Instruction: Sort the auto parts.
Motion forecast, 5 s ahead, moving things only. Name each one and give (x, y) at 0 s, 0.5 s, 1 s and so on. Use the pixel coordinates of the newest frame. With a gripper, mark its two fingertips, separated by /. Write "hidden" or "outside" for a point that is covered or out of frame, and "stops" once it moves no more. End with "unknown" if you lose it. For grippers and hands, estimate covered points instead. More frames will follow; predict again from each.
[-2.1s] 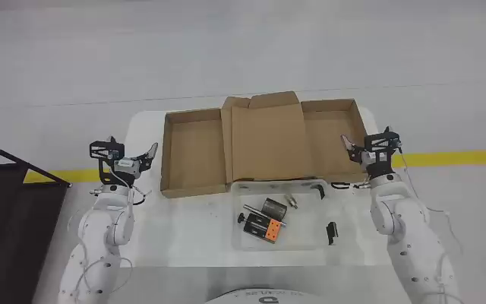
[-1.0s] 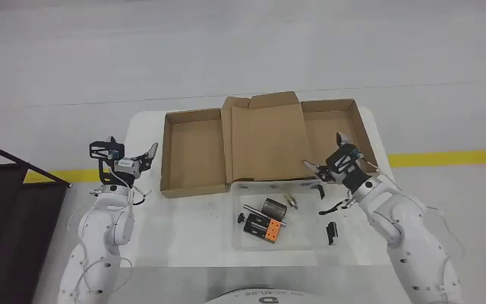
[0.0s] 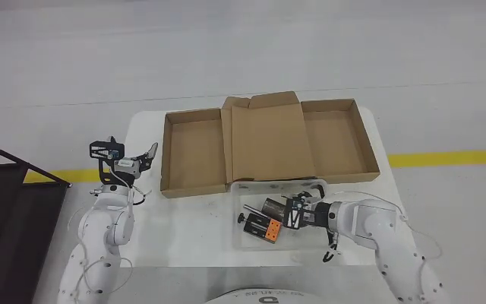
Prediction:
dark metal cylinder: (274, 209) (274, 209) (274, 207) (274, 206) (274, 204) (280, 193) (305, 162) (324, 147) stops
left gripper: (112, 136)/(157, 143) (112, 136)/(157, 143) (112, 136)/(157, 143) (112, 136)/(157, 143) (112, 136)/(157, 143) (112, 136)/(157, 143) (112, 136)/(157, 143) (112, 136)/(157, 143) (112, 136)/(157, 143) (112, 136)/(157, 143) (131, 132)/(175, 147)
right gripper: (283, 219)/(282, 195) (276, 219)/(276, 194) (270, 217)/(276, 195) (270, 215)/(276, 195) (270, 214)/(276, 195) (276, 202)/(283, 183) (298, 172)/(310, 151) (316, 153)/(328, 138) (317, 148)/(338, 131) (312, 161)/(338, 133) (309, 177)/(334, 139)

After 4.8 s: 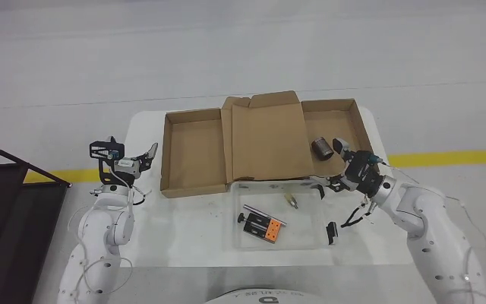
left gripper: (112, 136)/(157, 143) (160, 126)/(202, 153) (163, 126)/(205, 154) (171, 129)/(200, 148) (179, 132)/(195, 142) (216, 154)/(222, 168) (259, 182)/(258, 202) (273, 199)/(267, 222) (269, 207)/(261, 230) (267, 211)/(258, 234) (265, 213)/(256, 235)

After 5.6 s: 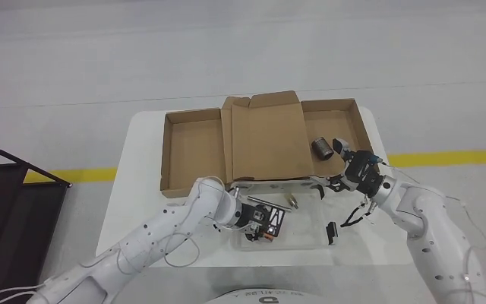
black and orange clamp: (259, 226) (261, 225) (262, 224) (266, 219) (273, 209) (222, 171) (194, 158) (200, 166) stops
left gripper: (264, 214)/(254, 236) (265, 214)/(256, 235) (266, 213)/(258, 234) (270, 208)/(262, 230) (276, 197)/(270, 222) (221, 160)/(223, 182) (192, 147)/(196, 167) (199, 147)/(197, 172) (208, 136)/(218, 174) (181, 135)/(202, 179) (179, 136)/(200, 179)
right gripper: (309, 177)/(334, 139) (309, 177)/(334, 139) (309, 177)/(334, 139) (309, 177)/(334, 139) (309, 177)/(334, 139) (309, 177)/(334, 139) (309, 177)/(334, 139) (309, 177)/(334, 139) (309, 177)/(334, 139) (295, 198)/(311, 156) (292, 209)/(303, 163)

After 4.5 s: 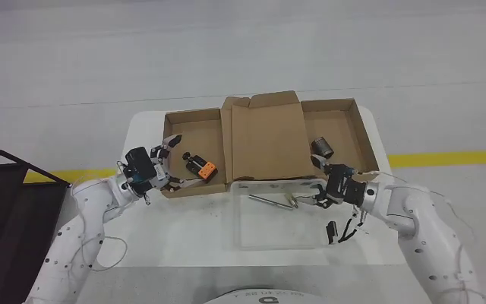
right gripper: (295, 198)/(311, 156) (292, 209)/(303, 163) (290, 212)/(297, 179) (288, 216)/(290, 195) (288, 212)/(292, 194) (289, 208)/(293, 193) (289, 206)/(293, 193) stops

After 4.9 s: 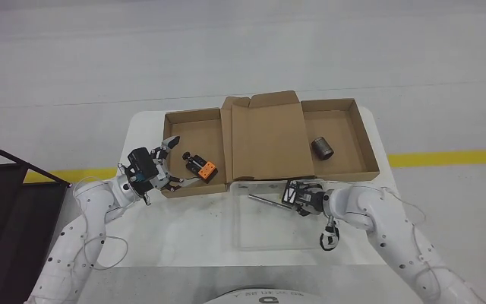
dark metal cylinder: (322, 148) (322, 148) (322, 148) (322, 148) (322, 148) (324, 148) (330, 144) (337, 141) (344, 138) (349, 136) (351, 135)
small brass fitting: (289, 198) (289, 198) (298, 182) (310, 163) (316, 153) (323, 144) (333, 135) (343, 126) (345, 122) stops
left gripper: (179, 136)/(200, 179) (179, 136)/(200, 179) (179, 136)/(200, 179) (179, 136)/(200, 179) (179, 136)/(200, 179) (179, 136)/(200, 179) (179, 136)/(200, 179) (179, 136)/(200, 179) (203, 154)/(214, 201) (233, 178)/(232, 226) (255, 195)/(247, 237)
right gripper: (289, 203)/(292, 195) (287, 202)/(290, 195) (297, 187)/(300, 179) (309, 168)/(311, 159) (315, 157)/(318, 148) (319, 151)/(324, 141) (320, 161)/(331, 139) (322, 171)/(337, 138) (331, 183)/(345, 144) (337, 190)/(349, 149) (337, 190)/(349, 149)

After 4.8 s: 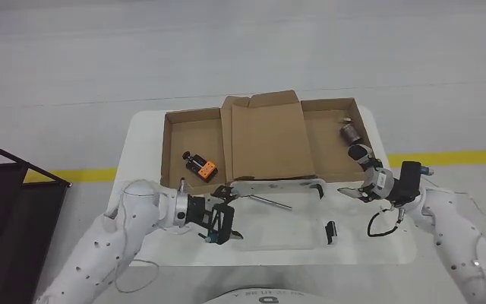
silver metal rod: (270, 203) (270, 203) (270, 203) (270, 203) hidden hidden hidden (286, 198) (270, 184) (243, 161) (207, 143)
left gripper: (251, 195)/(243, 238) (261, 195)/(253, 236) (271, 196)/(263, 233) (278, 194)/(271, 227) (281, 190)/(277, 217) (280, 196)/(277, 215) (279, 201)/(277, 209) (285, 199)/(284, 205) (276, 180)/(275, 187) (255, 153)/(253, 160) (214, 132)/(215, 138)

